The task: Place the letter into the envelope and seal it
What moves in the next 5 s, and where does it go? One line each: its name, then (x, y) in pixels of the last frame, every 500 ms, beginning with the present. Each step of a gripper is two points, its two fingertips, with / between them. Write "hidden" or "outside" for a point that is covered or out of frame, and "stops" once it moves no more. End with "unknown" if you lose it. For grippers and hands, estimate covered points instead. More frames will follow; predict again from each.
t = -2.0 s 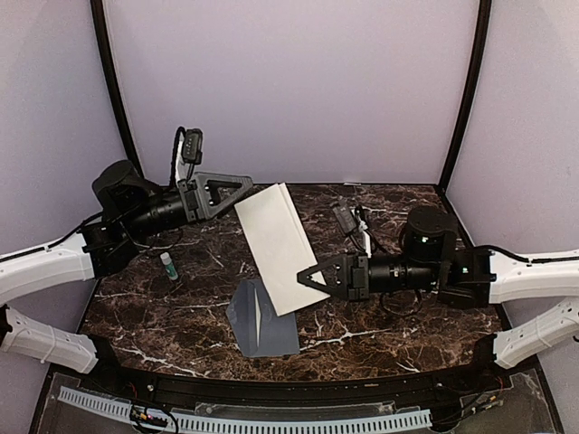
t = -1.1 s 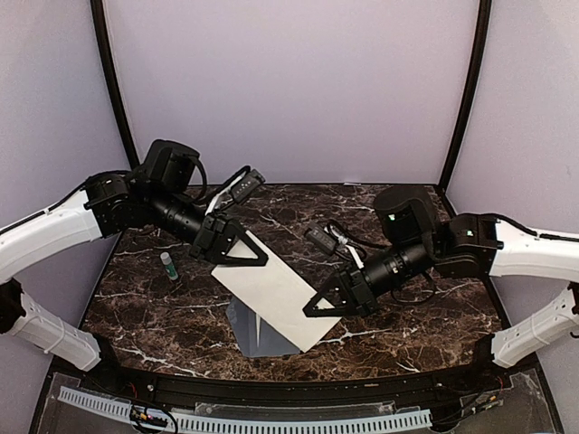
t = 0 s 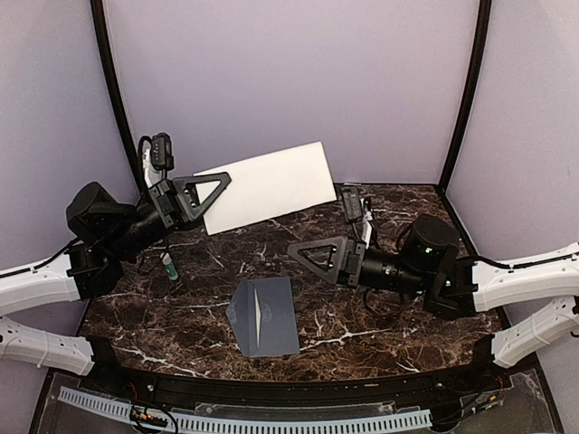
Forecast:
folded cream letter: (267, 188) (267, 188) (265, 187) (284, 188) (297, 226) (291, 276) (285, 292) (283, 294) (281, 294) (269, 293) (246, 301)
robot's left gripper: (229, 177)/(228, 177) (227, 177)/(226, 176) (226, 177)/(225, 176) (227, 201)/(222, 191) (208, 222)/(221, 217) (258, 254)/(262, 261) (272, 268)/(272, 278) (277, 275)/(277, 278) (277, 273)/(276, 273) (271, 270)/(271, 270) (235, 295)/(236, 295)
robot's right gripper: (289, 251)/(294, 251) (286, 213)/(286, 215) (303, 192)/(303, 193) (317, 192)/(317, 192) (330, 216)/(330, 216) (317, 268)/(317, 268) (314, 275)/(314, 275) (315, 278)/(315, 278) (312, 277)/(312, 277) (311, 279)/(311, 276) (312, 284)/(323, 283)

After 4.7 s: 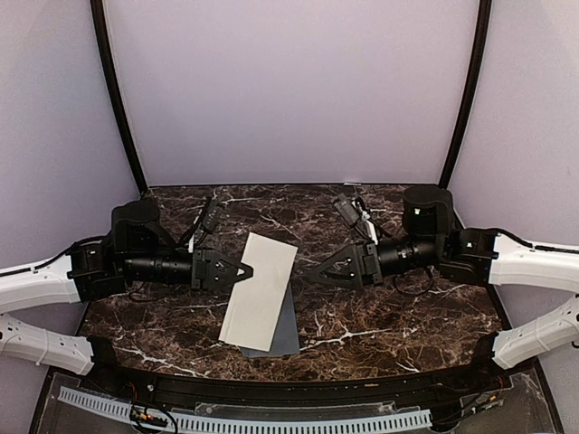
folded cream letter: (259, 292) (235, 309) (233, 313) (233, 317) (235, 320) (236, 321) (239, 320) (239, 322) stops
robot's left gripper: (252, 272)/(252, 272) (224, 296)/(225, 296) (223, 295)/(224, 295) (223, 302)/(223, 302) (223, 306)/(223, 306) (224, 307)/(224, 306) (226, 307)/(226, 306) (228, 309)/(228, 309) (229, 310)/(229, 310) stops
robot's right gripper: (311, 278)/(315, 274) (304, 294)/(314, 295) (285, 308)/(298, 309) (281, 316)/(296, 316) (285, 322)/(300, 322) (282, 322)/(297, 323) (281, 322)/(296, 322) (280, 321)/(295, 322) (280, 321)/(294, 324) (282, 314)/(294, 317) (288, 319)/(289, 319)

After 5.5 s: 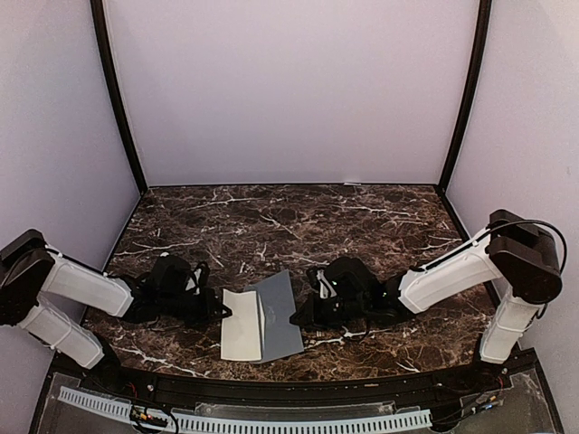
folded cream letter: (241, 326) (245, 326) (248, 325) (253, 323) (251, 314) (248, 289) (249, 259) (252, 250) (258, 249) (258, 253) (241, 306)
robot's left gripper: (230, 313)/(231, 313) (235, 314)/(235, 313) (238, 312)/(239, 312) (245, 310)/(245, 309) (246, 304)/(246, 304) (233, 265)/(233, 265) (234, 236)/(234, 236) (230, 228)/(230, 227) (243, 248)/(242, 244) (248, 258)/(248, 258) (234, 308)/(234, 308)
robot's right gripper: (292, 320)/(292, 320) (293, 321)/(293, 321) (294, 321)/(294, 321) (294, 323)/(294, 323) (290, 320)/(292, 321) (296, 289)/(315, 292) (272, 292)/(281, 288) (268, 297)/(268, 297) (274, 298)/(274, 298) (274, 298)/(277, 297) (287, 311)/(304, 310)

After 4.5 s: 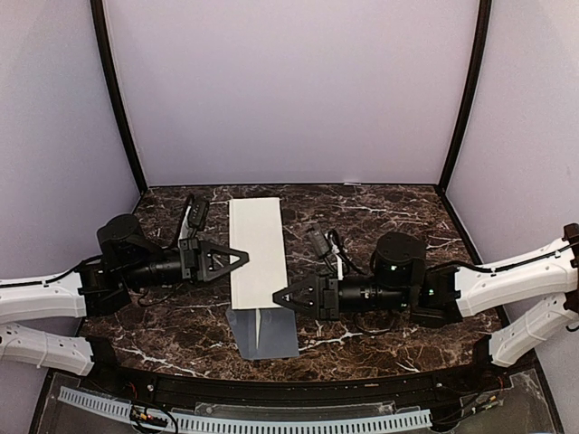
folded cream letter: (258, 253) (241, 307) (230, 323) (229, 330) (231, 331) (234, 330) (236, 332) (234, 337) (233, 338) (234, 335) (235, 330)
robot's left gripper: (248, 258)/(248, 258) (234, 308)/(234, 308) (225, 326)/(225, 326) (223, 330)/(224, 329) (224, 329)/(224, 329) (227, 329)/(227, 329) (229, 331)/(229, 331) (227, 338)/(228, 337) (229, 338)/(229, 337) (229, 336)/(229, 336) (229, 330)/(229, 330)
robot's right gripper: (274, 298)/(277, 297) (287, 311)/(304, 310) (292, 328)/(314, 328) (287, 334)/(310, 334) (283, 334)/(305, 335) (278, 333)/(297, 335) (277, 332)/(295, 335) (279, 330)/(293, 335) (279, 327)/(286, 330) (284, 332)/(284, 332) (285, 334)/(285, 334)

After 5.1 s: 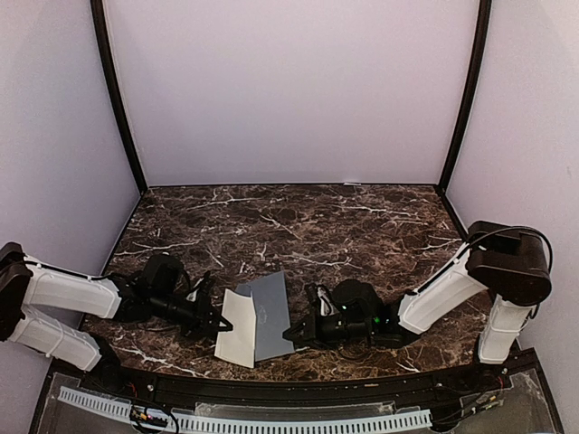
folded cream letter: (236, 328) (237, 325) (237, 322) (238, 317) (238, 311) (238, 309) (238, 307) (240, 309) (245, 310) stops
grey envelope: (259, 317) (258, 317) (257, 316) (257, 313) (259, 310) (260, 309) (261, 310) (263, 310) stops
robot's left gripper: (231, 328)/(231, 327) (233, 327)/(234, 327) (234, 323)/(234, 322) (235, 320)/(235, 320) (237, 314)/(238, 314) (236, 312)/(237, 312) (238, 310)/(238, 310) (241, 312)/(241, 311) (239, 313)/(239, 313) (236, 318)/(241, 313) (230, 328)/(237, 324)

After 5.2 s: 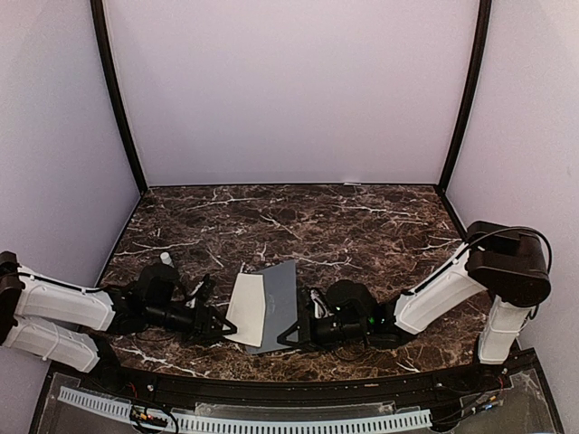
folded cream letter: (245, 310) (246, 311) (246, 309) (248, 310) (252, 312) (255, 313) (256, 314) (257, 314) stops
grey envelope: (267, 308) (267, 309) (267, 309) (266, 309) (267, 310) (270, 312) (271, 313) (273, 313) (274, 315) (274, 317) (277, 321)
robot's left gripper: (229, 335)/(236, 331) (234, 341)/(235, 340) (233, 339)/(234, 339) (238, 340)/(239, 340) (244, 342)/(244, 342) (246, 343)/(246, 343) (246, 346)/(246, 345) (249, 340)/(256, 337) (246, 329)/(254, 326) (249, 323)/(250, 322) (250, 323)/(251, 323)
robot's right gripper: (279, 341)/(279, 341) (278, 342)/(278, 342) (278, 342)/(278, 342) (277, 341)/(277, 341) (276, 342)/(276, 342) (278, 341)/(282, 343) (291, 325)/(296, 327) (294, 322)/(294, 322) (294, 322)/(294, 322) (294, 323)/(295, 324) (299, 318)/(315, 321)

